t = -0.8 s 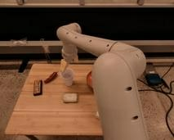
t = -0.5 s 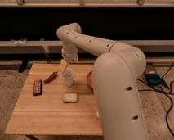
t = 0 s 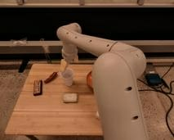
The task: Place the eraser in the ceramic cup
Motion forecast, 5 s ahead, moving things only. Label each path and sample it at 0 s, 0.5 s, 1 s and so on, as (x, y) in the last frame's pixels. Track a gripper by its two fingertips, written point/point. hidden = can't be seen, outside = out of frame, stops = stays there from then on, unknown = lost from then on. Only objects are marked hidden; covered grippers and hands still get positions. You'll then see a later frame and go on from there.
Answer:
robot's right gripper: (63, 73)/(75, 63) (63, 73)/(75, 63) (63, 73)/(75, 63) (63, 73)/(75, 63) (63, 73)/(75, 63) (56, 77)/(68, 65) (41, 83)/(52, 71) (39, 89)/(50, 77) (35, 92)/(48, 80) (34, 92)/(47, 81) (30, 93)/(43, 82)

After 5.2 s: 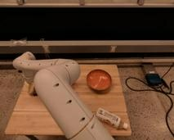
black rectangular eraser: (38, 87) (35, 89) (33, 86) (31, 84) (29, 79) (30, 67) (40, 58) (50, 57) (56, 60) (61, 64) (63, 67)
robot's right gripper: (29, 93)/(42, 82) (33, 91)/(39, 85) (35, 88)/(36, 88) (30, 85)/(31, 84) (26, 79)/(27, 78) (26, 65)/(27, 64) (38, 57)/(38, 57) (48, 57)/(48, 56) (54, 59)/(55, 58) (59, 63)/(59, 61) (58, 68)/(64, 61)

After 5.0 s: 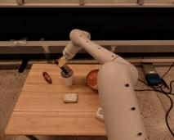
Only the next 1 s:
black rectangular eraser: (63, 67) (65, 69) (67, 75)

